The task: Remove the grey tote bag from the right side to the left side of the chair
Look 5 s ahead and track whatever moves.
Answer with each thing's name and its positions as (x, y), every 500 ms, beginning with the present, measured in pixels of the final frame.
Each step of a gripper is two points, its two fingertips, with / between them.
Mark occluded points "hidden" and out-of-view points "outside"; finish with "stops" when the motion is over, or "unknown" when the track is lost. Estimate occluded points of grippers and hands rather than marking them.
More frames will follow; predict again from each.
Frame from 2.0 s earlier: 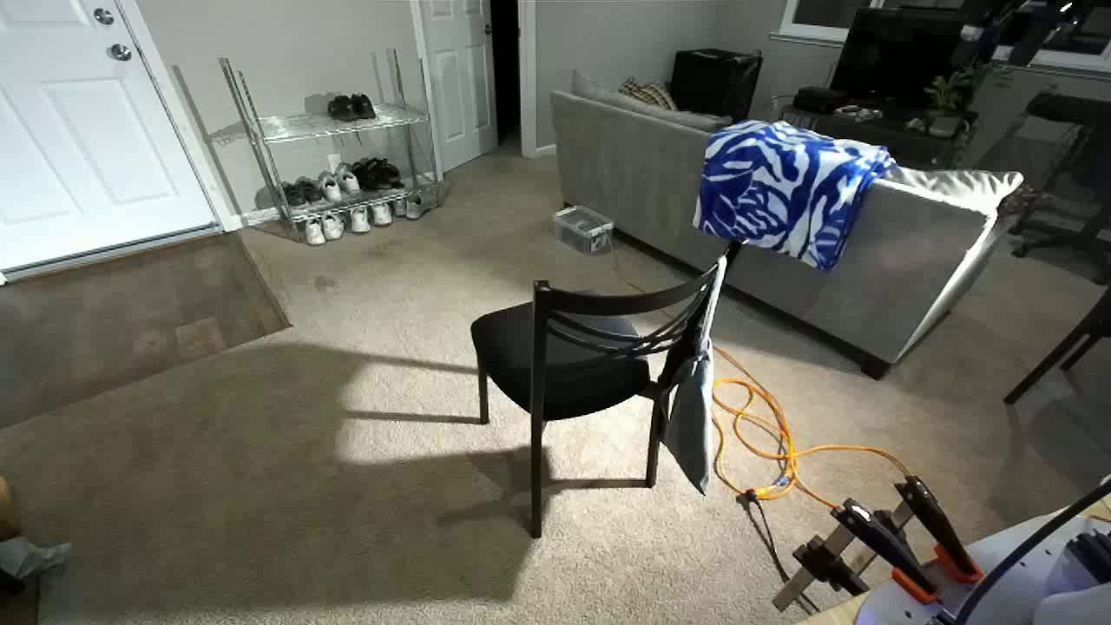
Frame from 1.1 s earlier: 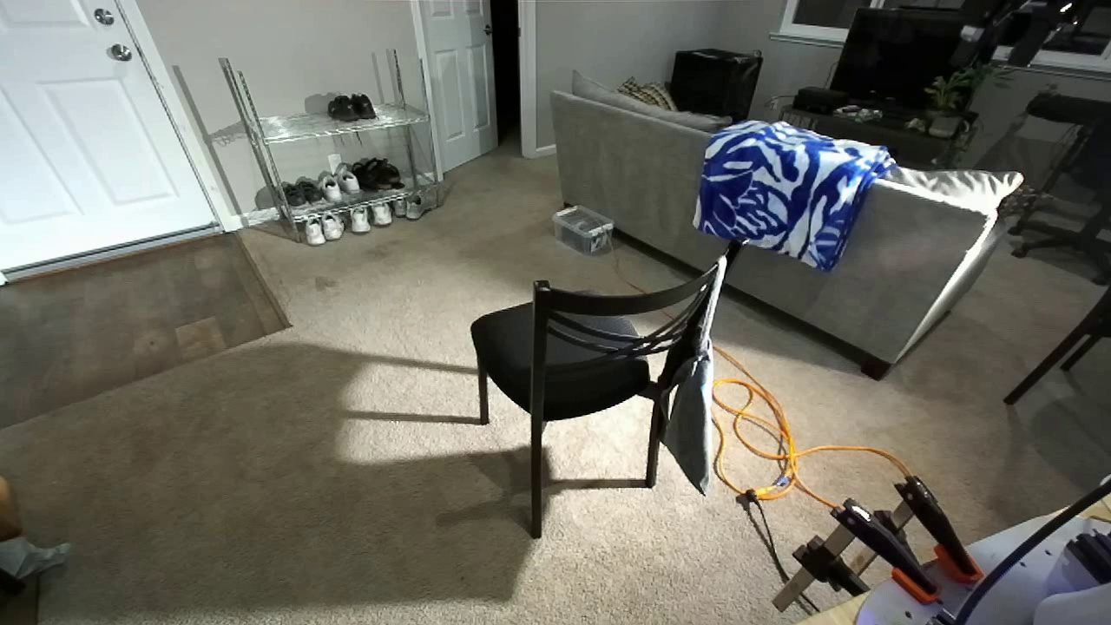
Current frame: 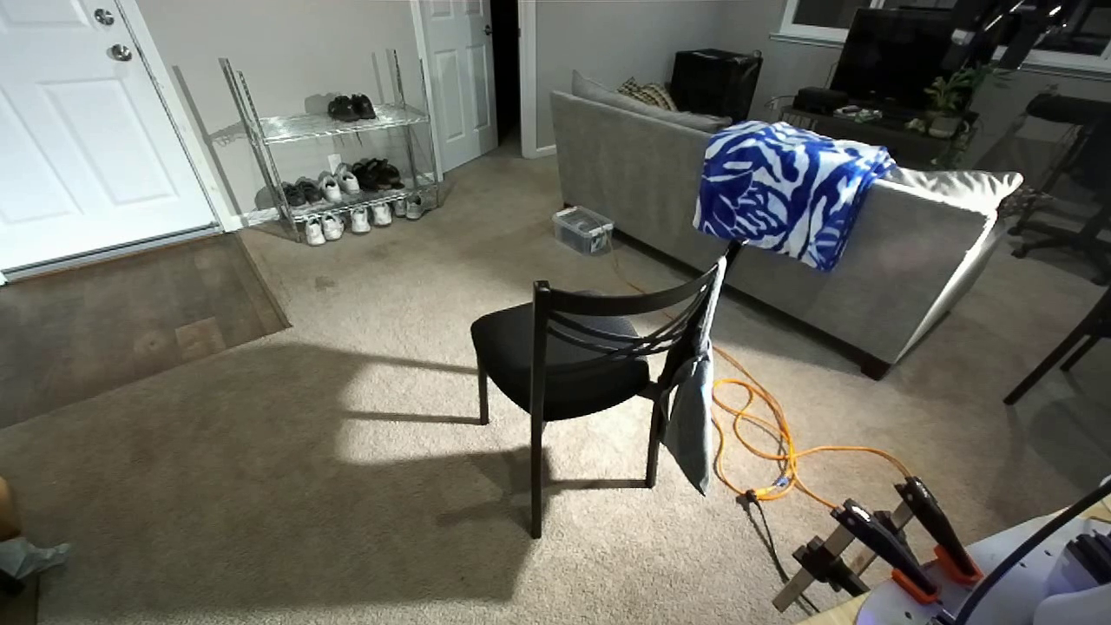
gripper: (1005, 68)/(952, 70) (897, 113)/(859, 122) (840, 155)/(817, 174) (800, 156)/(794, 187) (754, 159)/(758, 194) (753, 160)/(757, 195) (753, 160)/(758, 195) (758, 175)/(769, 215) (763, 192)/(795, 232) (766, 234)/(813, 266) (769, 239)/(817, 270)

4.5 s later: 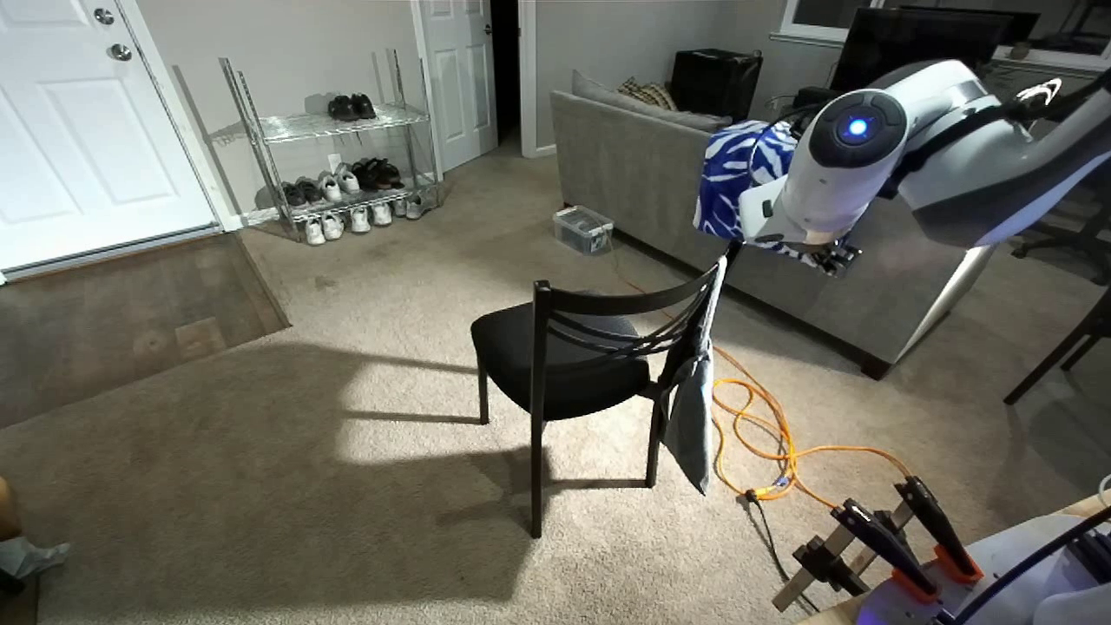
gripper: (768, 237)/(816, 268) (769, 239)/(817, 270) (770, 243)/(819, 271) (744, 303)/(796, 321) (725, 337)/(775, 347) (704, 338)/(753, 340) (698, 324)/(748, 323) (698, 324)/(748, 323) (697, 329)/(746, 326) (706, 316)/(754, 310) (710, 301)/(757, 293)

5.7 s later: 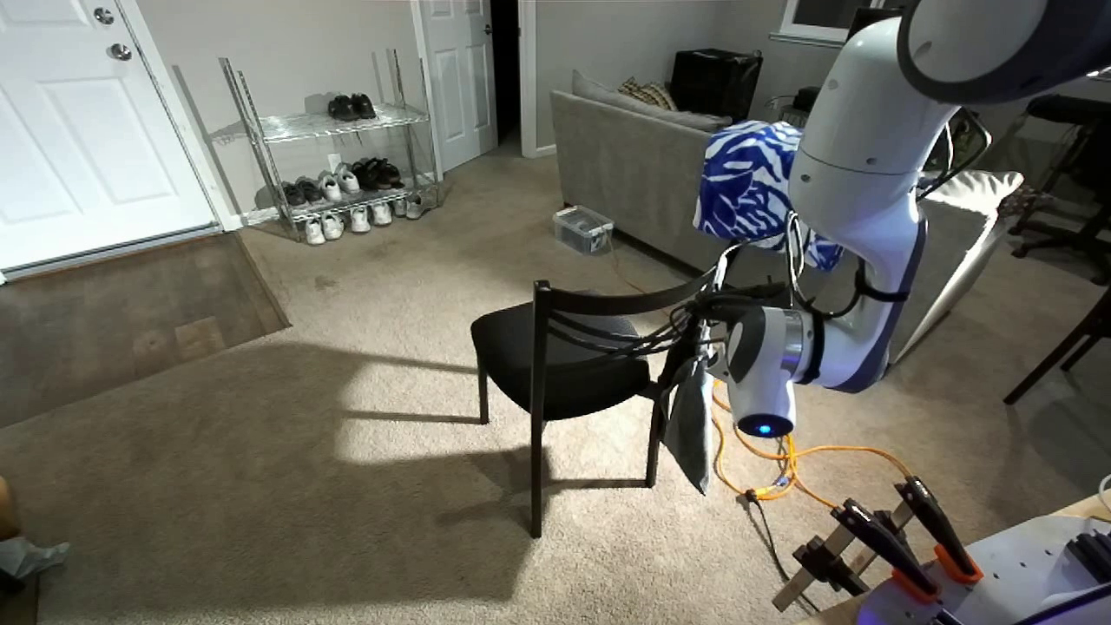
grey tote bag: (693, 403) (693, 403) (693, 403) (697, 401) (713, 401) (722, 395) (727, 387) (741, 379) (772, 381) (750, 395) (696, 410)
gripper: (717, 286)/(764, 280) (705, 294)/(751, 287) (697, 294)/(743, 288) (720, 280)/(766, 276) (747, 263)/(794, 262) (768, 235)/(819, 233) (781, 211)/(837, 207) (810, 187)/(869, 184) (836, 172)/(899, 170) (804, 198)/(866, 193) (759, 227)/(818, 218)

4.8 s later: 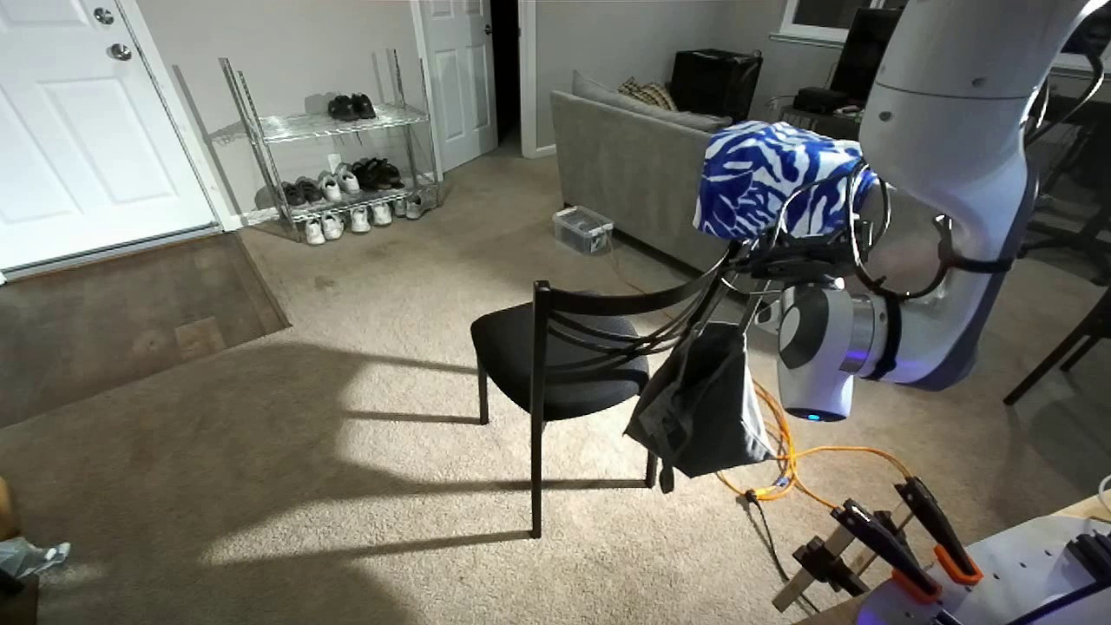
grey tote bag: (703, 401) (694, 431) (680, 457) (647, 457) (644, 453) (589, 444) (577, 444) (575, 438) (568, 425) (559, 418) (550, 413)
gripper: (778, 212)/(839, 205) (732, 252)/(790, 239) (704, 279)/(760, 260) (679, 281)/(733, 261) (640, 276)/(692, 257) (600, 265)/(652, 247) (569, 260)/(622, 241) (571, 233)/(625, 216) (559, 219)/(612, 204) (548, 210)/(602, 196) (553, 194)/(607, 183)

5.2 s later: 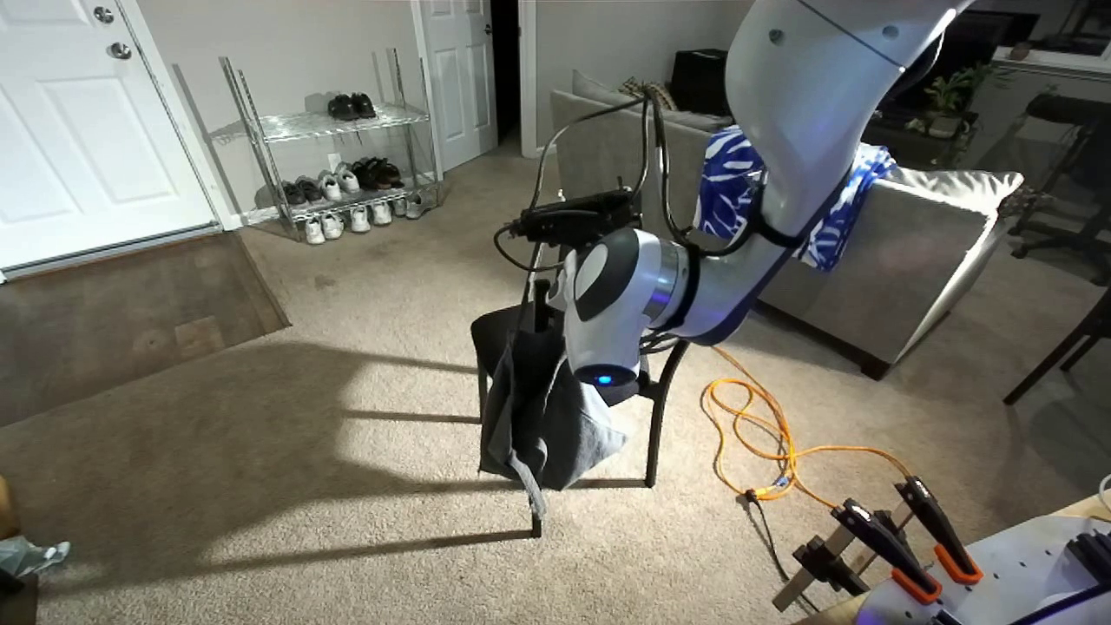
grey tote bag: (547, 411) (545, 409) (543, 407) (542, 412) (542, 413) (544, 410) (549, 404) (554, 398) (550, 415) (543, 442) (543, 450)
gripper: (561, 192)/(615, 182) (604, 205)/(656, 198) (620, 218)/(671, 211) (625, 239)/(674, 234) (628, 256)/(673, 256) (591, 255)/(637, 262) (573, 244)/(618, 260) (570, 218)/(611, 248) stops

